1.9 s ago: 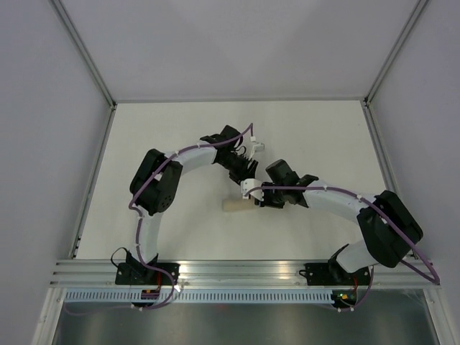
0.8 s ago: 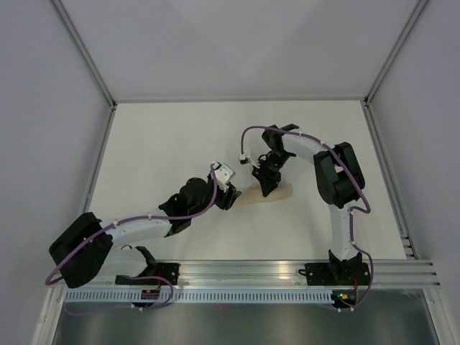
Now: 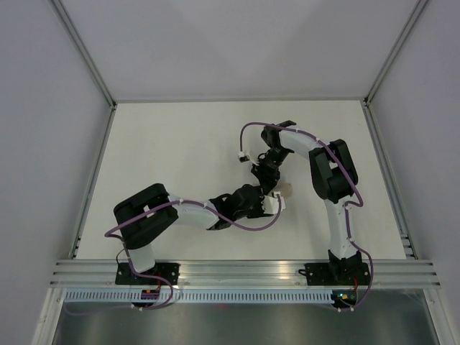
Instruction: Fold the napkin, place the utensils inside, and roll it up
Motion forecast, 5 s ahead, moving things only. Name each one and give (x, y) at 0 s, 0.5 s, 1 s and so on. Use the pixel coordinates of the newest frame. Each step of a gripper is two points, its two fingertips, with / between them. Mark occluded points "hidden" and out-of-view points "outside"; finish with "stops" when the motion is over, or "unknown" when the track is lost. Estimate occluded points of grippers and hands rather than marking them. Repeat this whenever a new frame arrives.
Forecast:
rolled beige napkin: (258, 197) (259, 196) (259, 194) (263, 191) (267, 188) (269, 186) (270, 184) (272, 182) (275, 182) (277, 183) (279, 183)
robot's left gripper: (260, 191)/(263, 204) (260, 192)/(261, 201) (260, 191)/(261, 198) (265, 189)/(268, 196) (267, 186)/(272, 191) (266, 186)/(274, 188) (267, 183)/(277, 183) (271, 181)/(279, 180) (275, 181)/(280, 180) (277, 182)/(282, 180) (279, 182)/(284, 181)
robot's right gripper: (263, 195)/(264, 192) (263, 195)/(264, 191) (262, 187)/(264, 179) (270, 160)/(276, 151) (294, 162)/(305, 155) (297, 172)/(310, 167) (306, 171)/(319, 166) (309, 174)/(323, 169) (299, 178)/(310, 175) (288, 170)/(298, 170) (283, 166)/(292, 168)

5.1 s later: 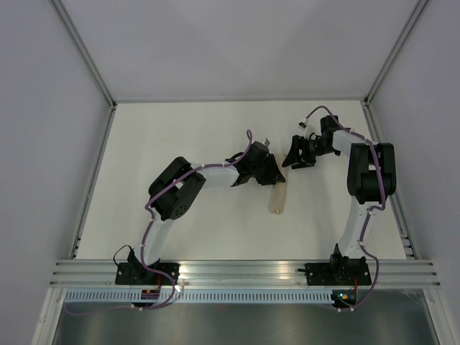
robot's left gripper: (280, 183)/(284, 181) (279, 183)/(285, 181) (275, 185)/(283, 184) (273, 189)/(280, 188) (271, 194)/(278, 194) (272, 194)/(278, 194) (270, 194)/(278, 194) (269, 192)/(277, 192) (270, 188)/(277, 188) (267, 186)/(275, 186) (243, 158)/(252, 158)
robot's right gripper: (283, 165)/(292, 167) (281, 165)/(283, 165) (278, 164)/(281, 164) (279, 162)/(281, 162) (279, 162)/(281, 162) (278, 162)/(283, 161) (276, 160)/(286, 157) (276, 159)/(286, 157) (276, 160)/(286, 157) (275, 160)/(286, 157) (288, 141)/(299, 138)

